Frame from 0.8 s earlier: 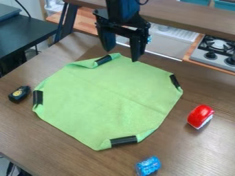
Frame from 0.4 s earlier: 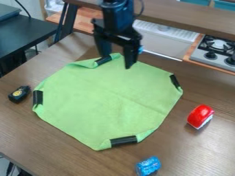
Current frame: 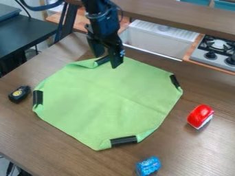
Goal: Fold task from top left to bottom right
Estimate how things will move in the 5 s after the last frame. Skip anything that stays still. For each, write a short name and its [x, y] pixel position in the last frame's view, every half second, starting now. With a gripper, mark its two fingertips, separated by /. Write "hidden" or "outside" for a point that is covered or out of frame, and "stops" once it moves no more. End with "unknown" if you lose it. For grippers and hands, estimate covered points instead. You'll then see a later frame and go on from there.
green cloth with black taped corners: [107, 100] [107, 100] [107, 100] [107, 100] [107, 100] [107, 99] [107, 98] [108, 102] [108, 108] [107, 111] [107, 113]
black robot gripper: [98, 57]/[115, 68] [98, 52]/[114, 62] [98, 49]/[113, 58] [94, 54]/[109, 64] [94, 57]/[106, 67] [97, 60]/[104, 65] [100, 58]/[103, 60] [100, 72]/[103, 74] [101, 99]/[104, 102] [106, 119]/[108, 122] [112, 132]/[115, 136]

